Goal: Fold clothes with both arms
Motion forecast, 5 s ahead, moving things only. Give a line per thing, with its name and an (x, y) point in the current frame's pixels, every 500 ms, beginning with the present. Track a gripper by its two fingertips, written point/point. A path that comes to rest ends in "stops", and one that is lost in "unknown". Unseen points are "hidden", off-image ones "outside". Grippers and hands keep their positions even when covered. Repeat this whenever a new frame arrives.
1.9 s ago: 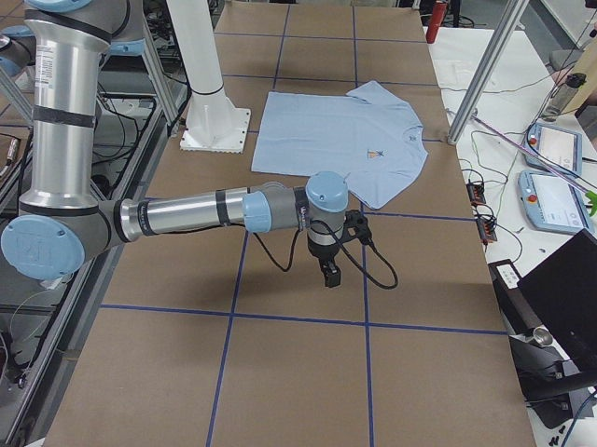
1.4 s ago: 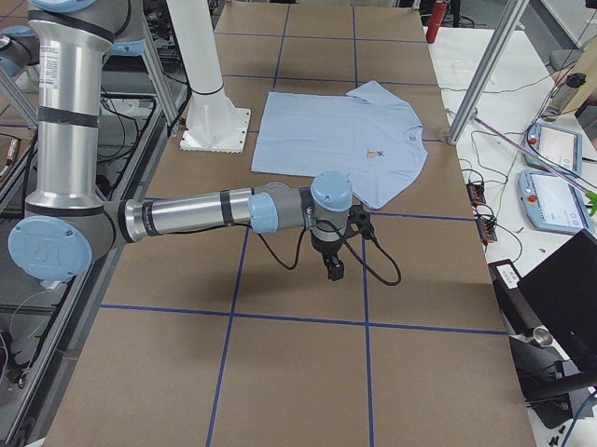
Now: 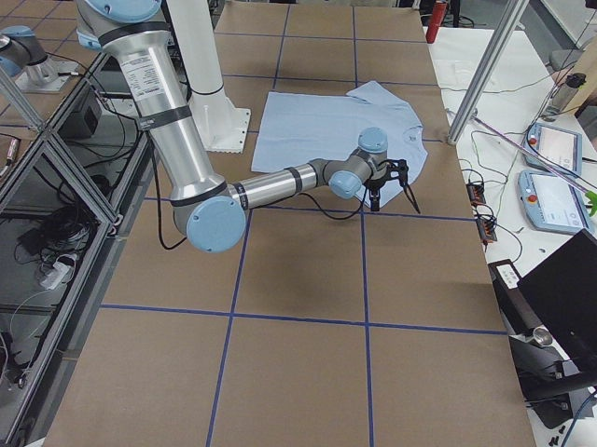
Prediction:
robot's left gripper: outside/(326, 2) outside/(327, 1) outside/(327, 1) outside/(327, 1) outside/(327, 1) outside/(327, 1) outside/(327, 1) outside/(327, 1) outside/(343, 2) (365, 21)/(363, 23) (371, 61)/(371, 67)
robot's right gripper: (374, 189)/(375, 210) (379, 194)/(380, 214) (374, 199)/(375, 216) (372, 200)/(373, 215) (373, 205)/(373, 210) (378, 188)/(378, 189) (378, 160)/(378, 160) (375, 147)/(375, 149) (373, 126)/(373, 139) (368, 119)/(365, 139) (364, 135)/(359, 157)

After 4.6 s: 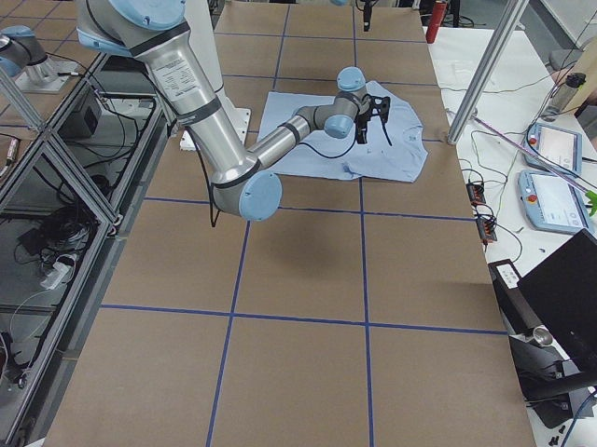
robot's left gripper: (367, 29)/(365, 32) (372, 67)/(372, 73) (373, 79)/(373, 86) (375, 83)/(375, 87) (378, 85)/(378, 85) (372, 99)/(372, 99) (378, 110)/(378, 110) (376, 108)/(378, 111) (349, 96)/(352, 99) (330, 82)/(332, 83) (328, 80)/(330, 81)
robot's right gripper: (368, 122)/(365, 142) (362, 138)/(357, 160) (360, 142)/(355, 165) (362, 145)/(357, 168) (364, 149)/(358, 171) (367, 148)/(362, 170) (368, 151)/(363, 173) (366, 145)/(360, 167) (330, 127)/(320, 148) (279, 140)/(267, 158) (259, 154)/(247, 167)

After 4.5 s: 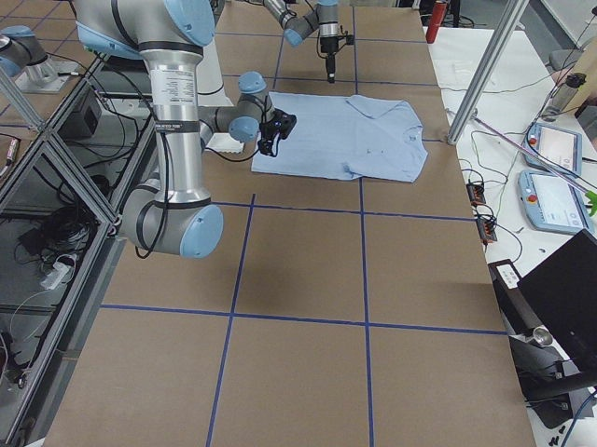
robot's left gripper: (330, 83)/(332, 84) (328, 80)/(330, 81) (328, 79)/(330, 80) (328, 79)/(330, 80) (328, 79)/(330, 80) (314, 80)/(319, 81) (285, 83)/(290, 88) (274, 89)/(278, 96) (272, 91)/(275, 98) (270, 96)/(270, 96) (265, 94)/(265, 94)
robot's right gripper: (282, 139)/(271, 156) (260, 153)/(248, 167) (258, 159)/(247, 173) (257, 163)/(250, 171) (254, 168)/(254, 168) (255, 160)/(255, 160) stops

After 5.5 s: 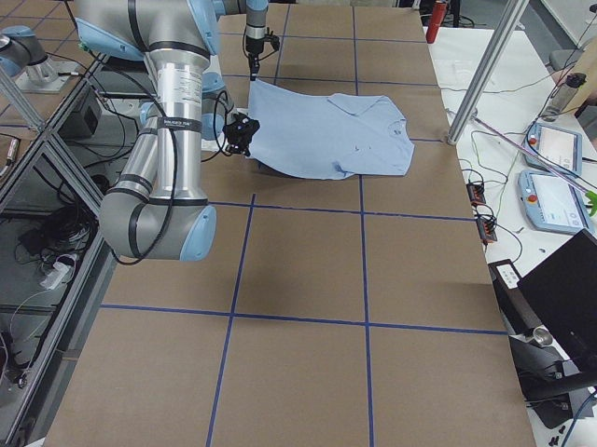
light blue t-shirt: (328, 133) (343, 134) (357, 135) (364, 134) (368, 134) (371, 134) stops
robot's left gripper: (255, 82)/(255, 82) (298, 80)/(298, 80) (341, 81)/(341, 81) (370, 85)/(370, 85) (380, 90)/(380, 90) (382, 89)/(382, 89) (385, 87)/(385, 88) (385, 87)/(385, 87) (385, 82)/(387, 85) (379, 77)/(382, 79) (380, 75)/(382, 77)
robot's right gripper: (249, 156)/(249, 156) (292, 146)/(292, 146) (346, 158)/(346, 158) (377, 170)/(377, 170) (393, 167)/(393, 167) (403, 165)/(403, 165) (408, 164)/(408, 164) (408, 165)/(408, 165) (407, 151)/(403, 160) (364, 156)/(357, 169) (346, 163)/(337, 176)

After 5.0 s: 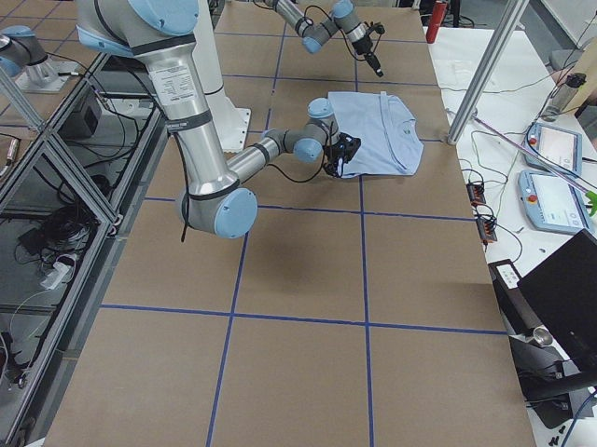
light blue t-shirt: (374, 134) (373, 135) (364, 139) (353, 143) (323, 151) (294, 159) (288, 160) (288, 160) (288, 160) (294, 156) (300, 151)
robot's left gripper: (380, 75)/(382, 77) (380, 75)/(382, 77) (379, 75)/(382, 77) (378, 74)/(381, 76) (365, 74)/(368, 74) (333, 83)/(336, 83) (303, 101)/(308, 103) (295, 109)/(299, 112) (298, 110)/(301, 113) (304, 110)/(305, 111) (321, 102)/(321, 102)
robot's right gripper: (346, 164)/(337, 177) (342, 170)/(337, 178) (338, 171)/(338, 171) (298, 160)/(298, 161) (238, 156)/(238, 156) (213, 153)/(207, 159) (251, 137)/(235, 152) (283, 137)/(267, 152) (286, 140)/(271, 155) stops

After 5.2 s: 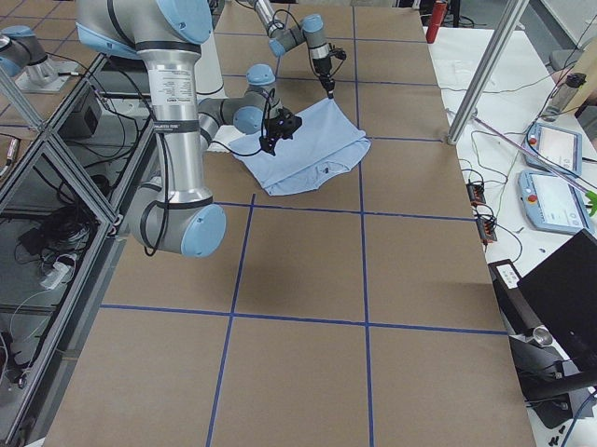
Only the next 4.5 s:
light blue t-shirt: (302, 149) (318, 145) (335, 140) (342, 139) stops
robot's left gripper: (331, 99)/(331, 100) (371, 97)/(372, 97) (393, 105)/(393, 105) (397, 107)/(397, 107) (399, 103)/(400, 104) (388, 94)/(392, 96) (384, 90)/(388, 92) stops
robot's right gripper: (290, 140)/(274, 155) (295, 129)/(280, 145) (303, 123)/(288, 139) (310, 121)/(296, 138) (312, 125)/(298, 141) (307, 126)/(300, 142) (294, 137)/(294, 144) (291, 141)/(292, 144) stops

